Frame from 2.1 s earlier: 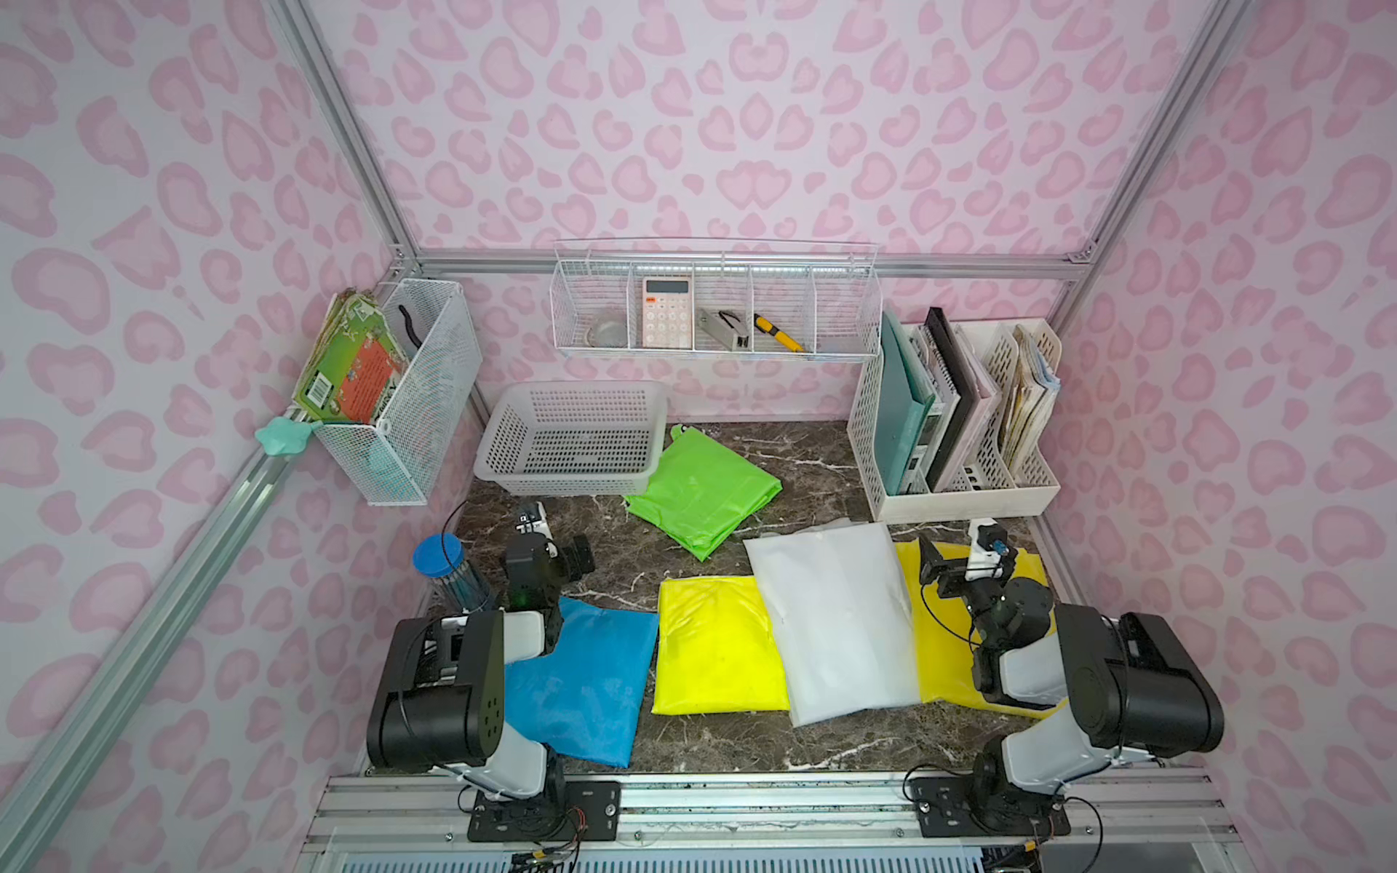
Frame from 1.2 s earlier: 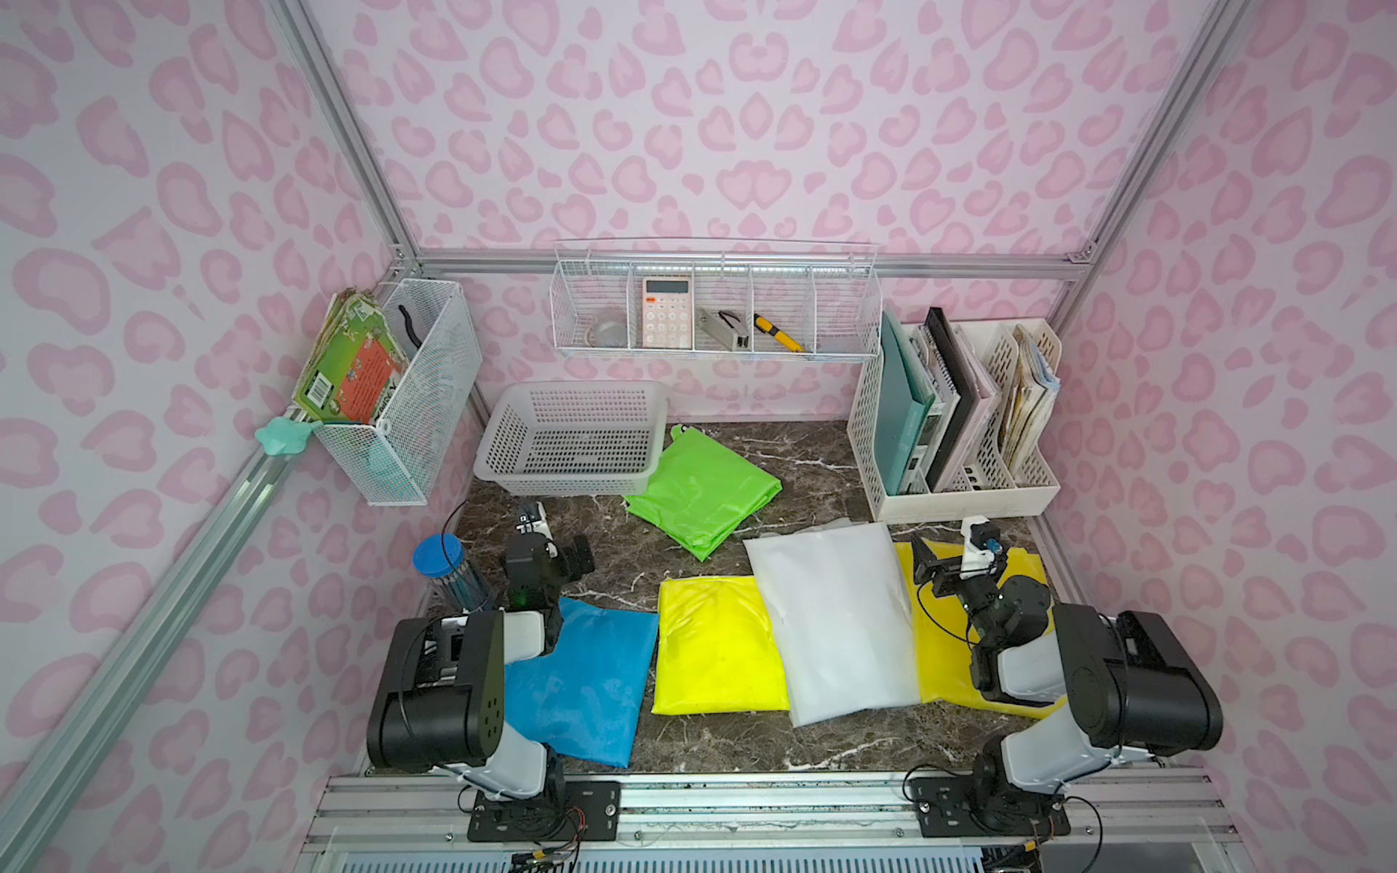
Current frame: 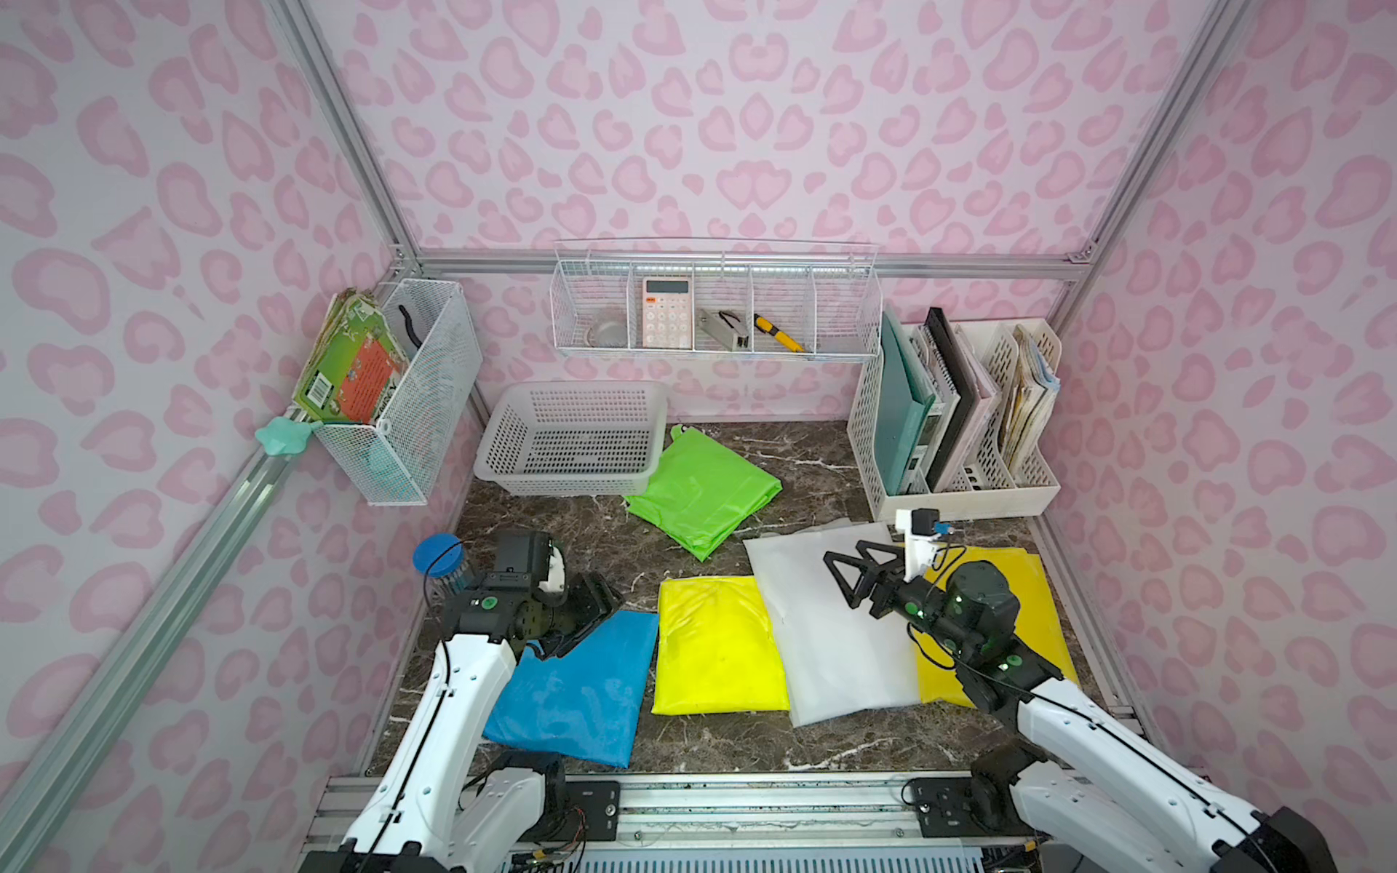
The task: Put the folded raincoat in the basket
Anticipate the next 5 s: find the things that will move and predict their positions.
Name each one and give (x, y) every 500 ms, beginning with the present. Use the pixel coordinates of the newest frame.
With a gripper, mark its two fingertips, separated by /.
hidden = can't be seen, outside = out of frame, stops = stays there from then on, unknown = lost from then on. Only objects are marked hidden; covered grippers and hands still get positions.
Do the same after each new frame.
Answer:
white plastic basket: (572, 436) (572, 436) (572, 436) (572, 436) (620, 446) (638, 458) (647, 465) (672, 498) (716, 553) (712, 563) (702, 571)
green folded raincoat: (701, 489) (701, 489) (701, 489) (701, 489) (708, 517) (718, 541) stops
small yellow folded raincoat: (720, 646) (720, 646) (720, 646) (720, 646) (721, 653) (723, 679) stops
robot's left gripper: (593, 625)/(623, 599) (599, 562)/(630, 529) (589, 487)/(608, 454) (590, 495)/(603, 473) (597, 490)/(601, 485) (604, 501)/(608, 496) (603, 500)/(607, 494) (632, 550)/(636, 544) (651, 617)/(677, 590) (604, 607)/(649, 586) (595, 610)/(641, 593)
robot's right gripper: (826, 555)/(856, 545) (792, 605)/(825, 600) (798, 607)/(828, 604) (800, 608)/(830, 606) (801, 608)/(831, 606) (806, 605)/(834, 605) (805, 605)/(832, 605) (805, 606)/(832, 606) (811, 605)/(842, 607) (814, 595)/(841, 599) (759, 597)/(781, 606)

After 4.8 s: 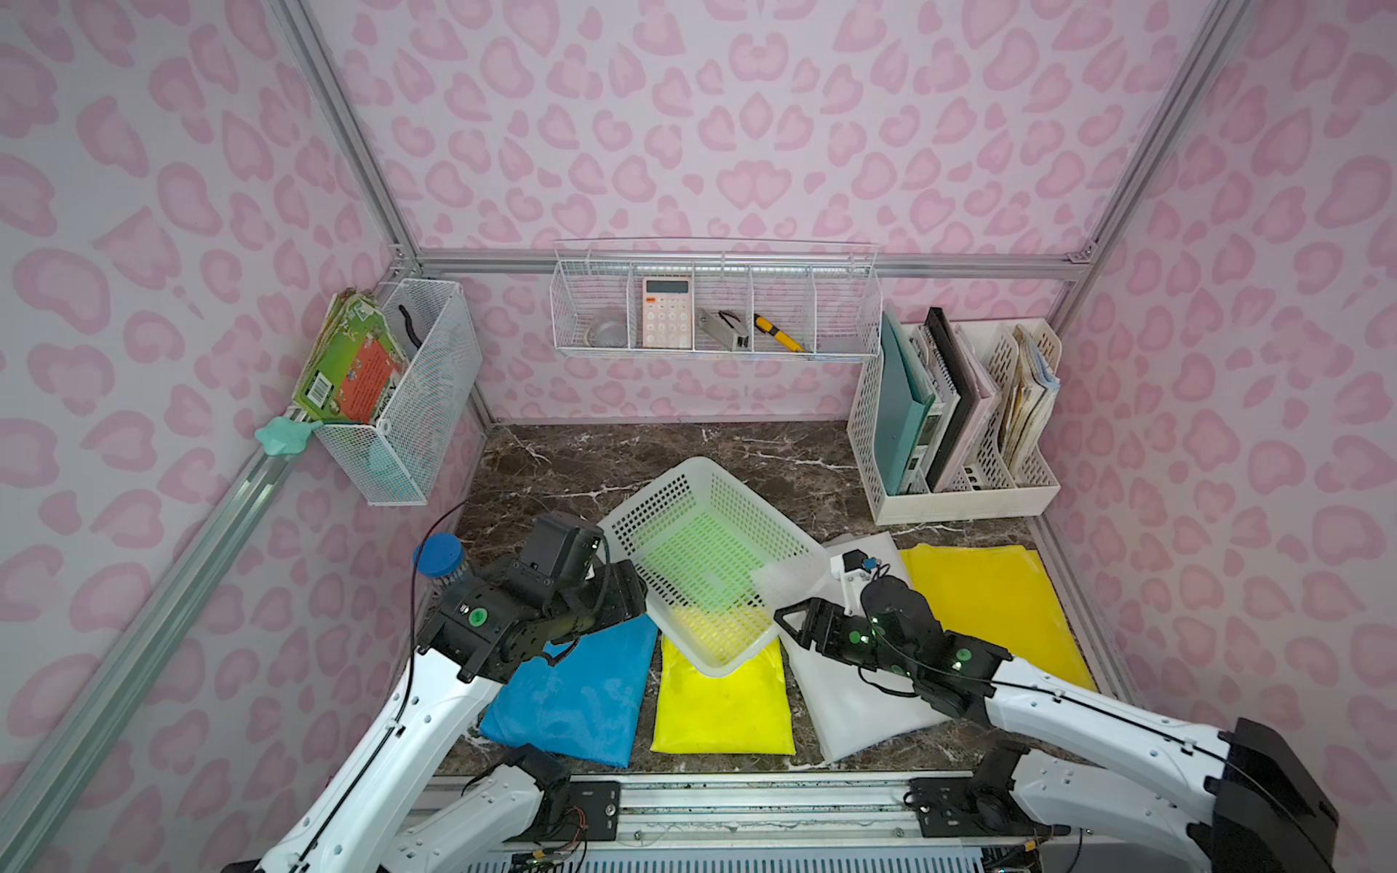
white plastic basket: (709, 563) (691, 583) (682, 595) (678, 598) (677, 588) (677, 573) (674, 560) stops
small yellow folded raincoat: (723, 681) (746, 692) (760, 700) (761, 703) (757, 691) (755, 681) stops
robot's left gripper: (600, 605)/(646, 587) (580, 608)/(628, 591) (570, 603)/(619, 588) (580, 623)/(628, 607) (578, 628)/(626, 611) (576, 628)/(624, 611) (576, 631)/(624, 613) (594, 621)/(640, 604) (665, 571)/(705, 561) (773, 505)/(809, 505) (806, 530)/(840, 532)
robot's right gripper: (776, 614)/(802, 624) (782, 586)/(791, 590) (786, 562)/(789, 564) (770, 561)/(773, 562) (766, 554)/(769, 555) (769, 531)/(772, 532) (762, 522)/(766, 523) (802, 493)/(830, 499) (876, 602)/(900, 612) (894, 652)/(914, 666) (894, 668)/(918, 687)

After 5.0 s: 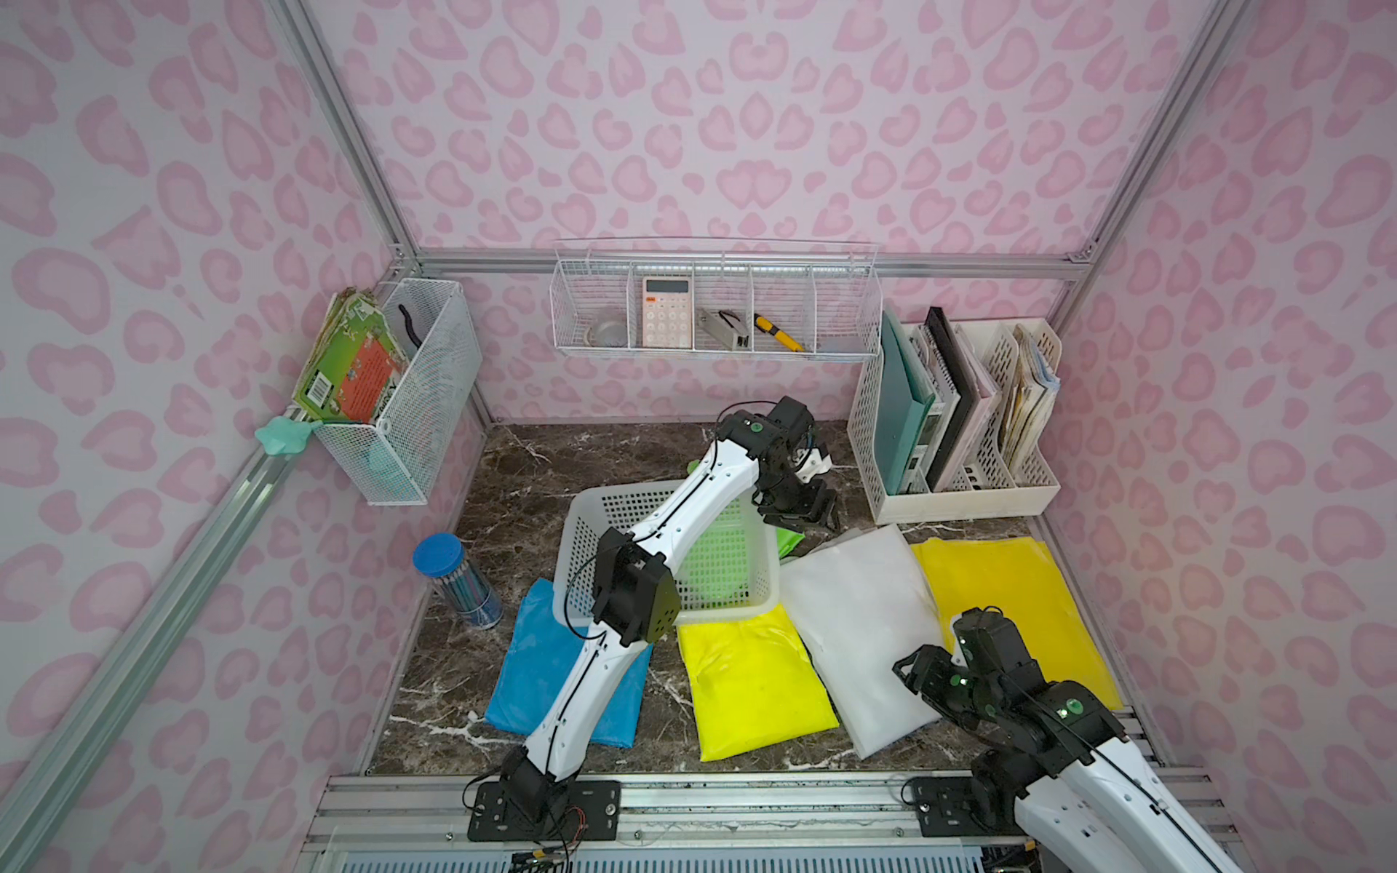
white plastic basket: (668, 552) (670, 548) (653, 555) (637, 561) stops
white folded raincoat: (869, 639) (869, 639) (866, 638) (864, 636) (860, 631) (860, 626) (860, 588) (863, 598) (867, 620) stops
robot's left gripper: (806, 530)/(840, 532) (813, 542)/(844, 544) (818, 548)/(848, 549) (813, 557)/(843, 559) (813, 556)/(841, 558) (822, 560)/(830, 560) (825, 509)/(826, 509) (809, 521)/(820, 520) (800, 545)/(824, 544) stops
robot's right gripper: (894, 668)/(918, 687) (900, 676)/(923, 696) (899, 696)/(926, 719) (896, 707)/(925, 733) (897, 707)/(904, 715) (898, 706)/(899, 708) (901, 658)/(902, 660) (906, 630)/(908, 631) (908, 676)/(933, 703) (913, 674)/(921, 686) (933, 674)/(934, 676)

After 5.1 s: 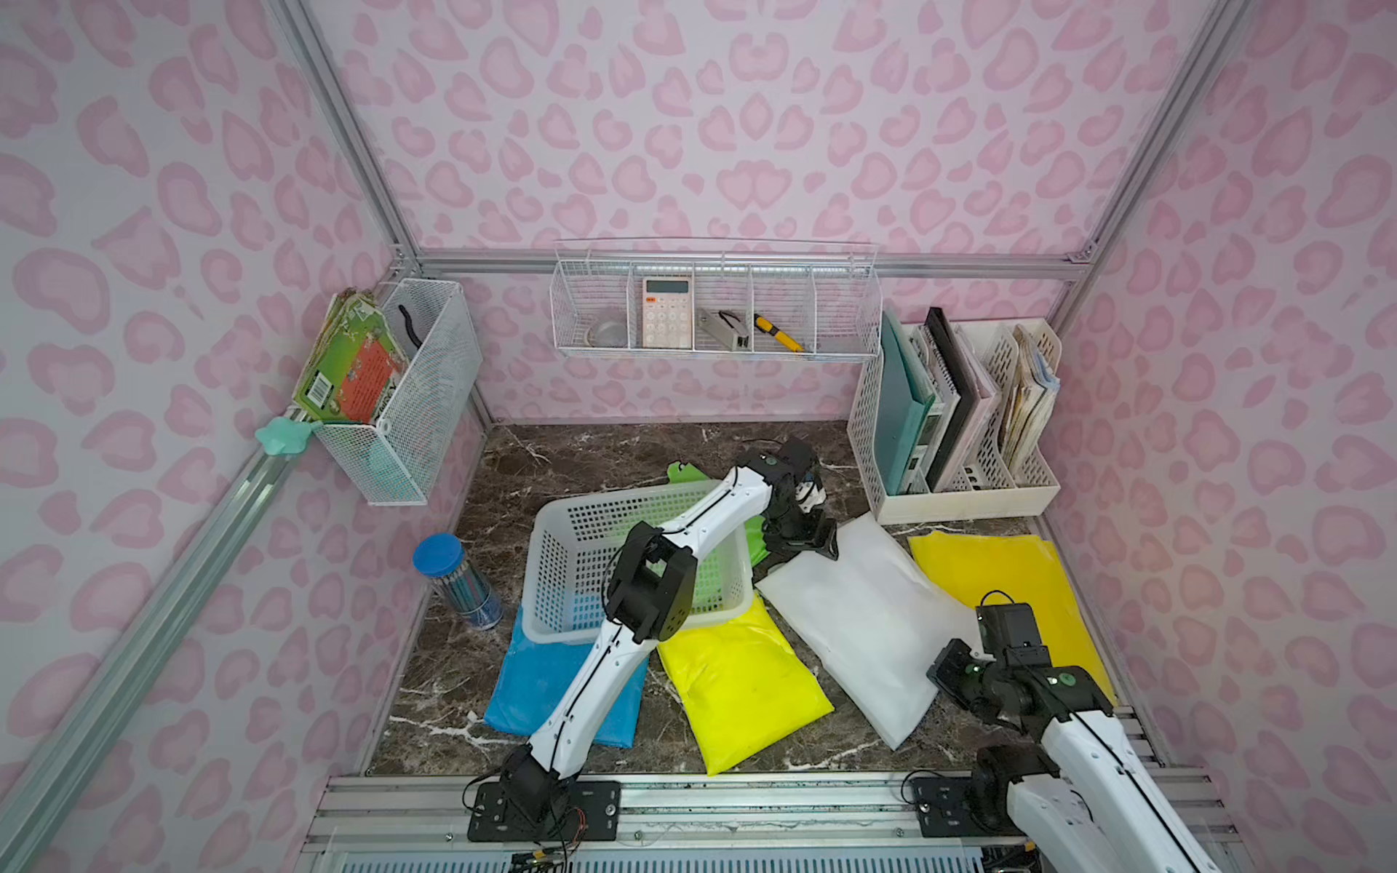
white plastic basket: (637, 561) (637, 561) (637, 561) (637, 561) (637, 561) (637, 561) (637, 561) (637, 561) (640, 563) (697, 570) (731, 574)
white folded raincoat: (877, 626) (877, 626) (881, 608) (885, 589) (839, 557) (724, 542) (653, 548) (652, 551) (644, 559) (705, 561) (733, 560)
small yellow folded raincoat: (738, 679) (738, 679) (738, 679) (738, 679) (738, 679) (738, 679) (738, 679) (738, 679) (738, 679) (759, 689) (784, 692)
robot's left gripper: (801, 555)/(837, 556) (799, 552)/(840, 556) (828, 571)/(840, 572) (825, 540)/(829, 541) (794, 485)/(798, 485) (640, 513)/(645, 513) (559, 563)/(564, 561) (560, 567)/(565, 566) (554, 568)/(559, 566) (638, 577)/(642, 575) (647, 554)/(651, 553)
robot's right gripper: (932, 675)/(934, 676) (930, 675)/(932, 677) (931, 677)/(932, 678) (936, 648)/(937, 649) (932, 585)/(933, 586) (807, 545)/(809, 546) (726, 529)/(728, 529) (725, 529)/(727, 529) (712, 538)/(713, 538) (801, 554)/(802, 554) (792, 550)/(794, 550)

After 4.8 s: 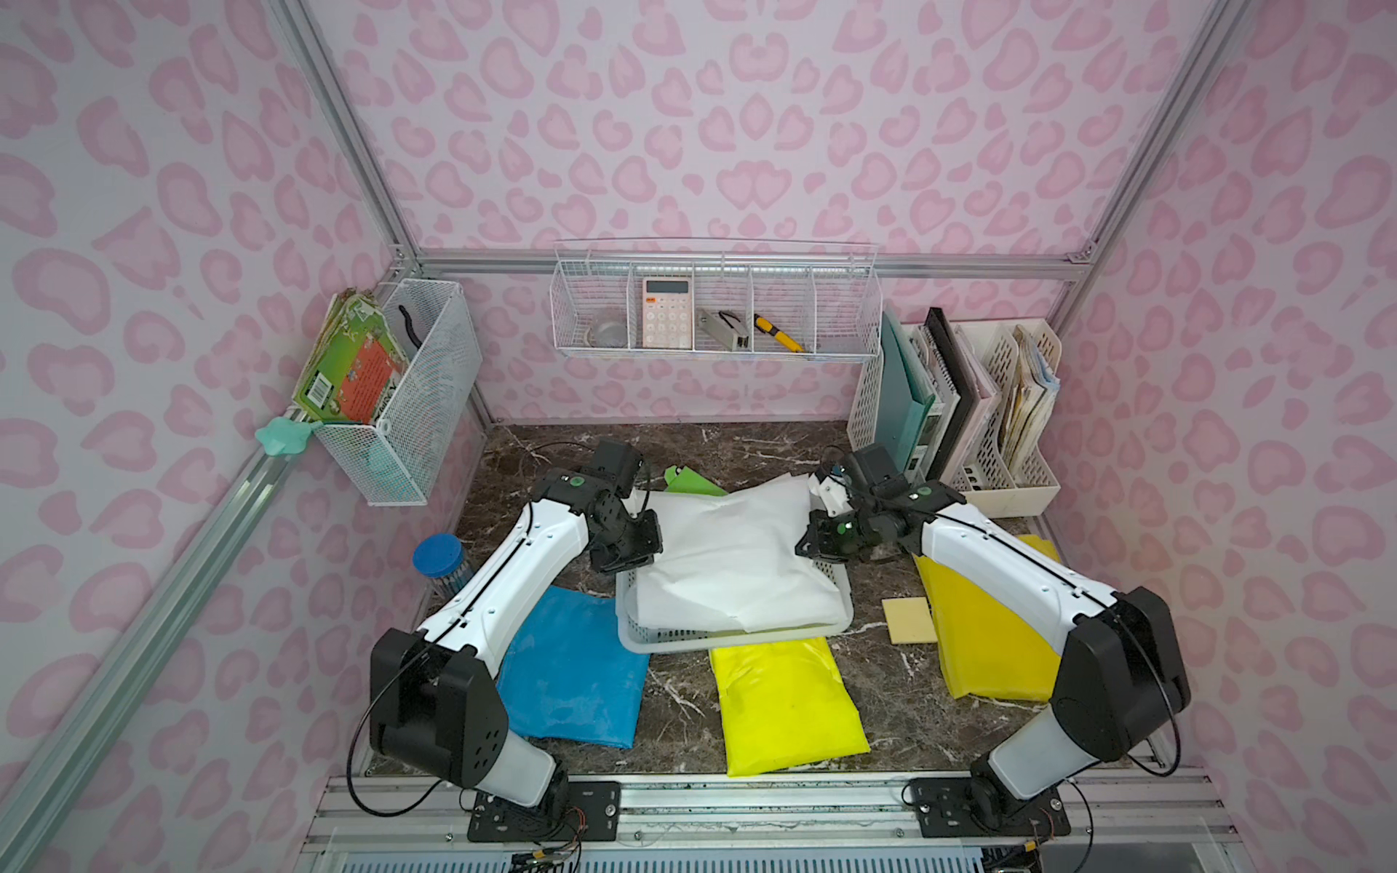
white plastic basket: (731, 574) (731, 574) (731, 574) (731, 574) (731, 574) (731, 574) (735, 571) (738, 570) (738, 570) (727, 553) (721, 510)
white folded raincoat: (733, 559) (731, 561) (731, 568) (731, 570) (731, 573) (730, 573) (732, 572) (733, 572) (732, 570) (720, 553) (716, 508)
green folded raincoat: (694, 537) (694, 537) (694, 537) (694, 537) (694, 537) (694, 537) (694, 537) (694, 537) (694, 537) (686, 526) (683, 500)
small yellow folded raincoat: (784, 692) (784, 692) (784, 694) (784, 694) (784, 694) (784, 694) (785, 693) (786, 692) (786, 692) (778, 673) (771, 622)
robot's left gripper: (650, 561)/(654, 560) (648, 572)/(652, 571) (638, 574)/(661, 567) (672, 564)/(673, 564) (673, 625)/(674, 625) (676, 585)/(689, 582) (658, 558)/(664, 556) (647, 536)/(676, 525) (629, 608)/(665, 592) (608, 610)/(646, 595) (604, 612)/(644, 597)
robot's right gripper: (797, 550)/(799, 550) (797, 558)/(799, 558) (796, 557)/(811, 560) (794, 527)/(806, 529) (788, 523)/(794, 524) (764, 523)/(773, 522) (805, 575)/(807, 575) (788, 540)/(813, 538) (817, 583)/(848, 583) (812, 573)/(820, 573) (806, 526)/(813, 527)

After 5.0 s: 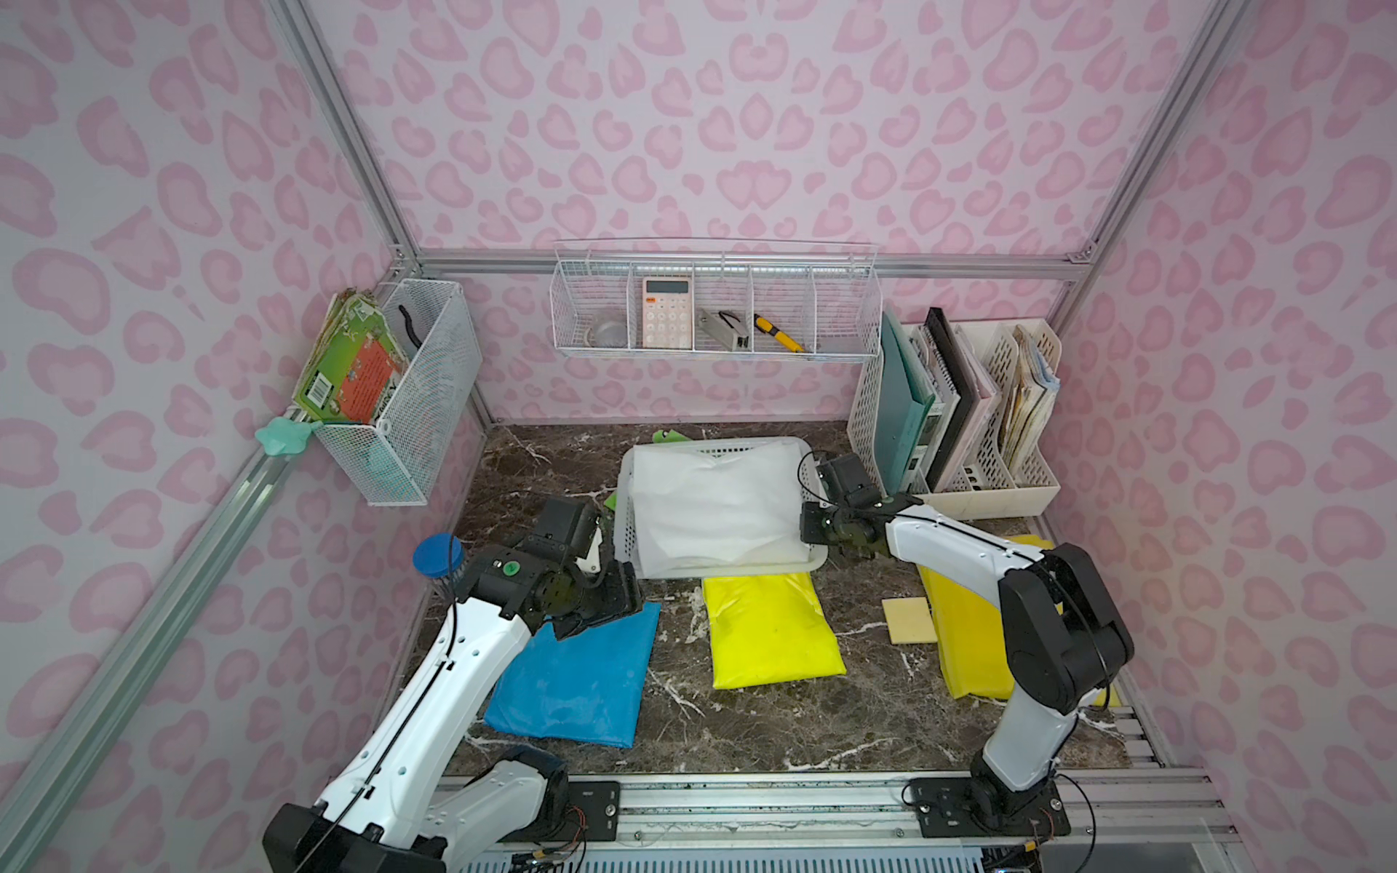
blue folded raincoat: (574, 663) (574, 663) (574, 663) (574, 663) (580, 664) (607, 667) (678, 662) (730, 659) (729, 661) (723, 655) (703, 629)
robot's left gripper: (605, 612)/(644, 598) (610, 646)/(643, 629) (610, 664)/(636, 647) (570, 657)/(598, 638) (566, 656)/(595, 636) (572, 657)/(601, 637) (602, 657)/(637, 633) (636, 677)/(670, 654) (653, 673)/(671, 662) (655, 651)/(656, 650) (633, 621)/(634, 620)
robot's right gripper: (805, 524)/(813, 524) (808, 526)/(838, 528) (714, 684)/(741, 681) (634, 675)/(664, 676) (626, 672)/(640, 676) (654, 671)/(655, 671) (748, 660)/(750, 660) (795, 664)/(796, 664) (792, 666)/(793, 666) (789, 664)/(790, 664) (773, 598)/(774, 598)

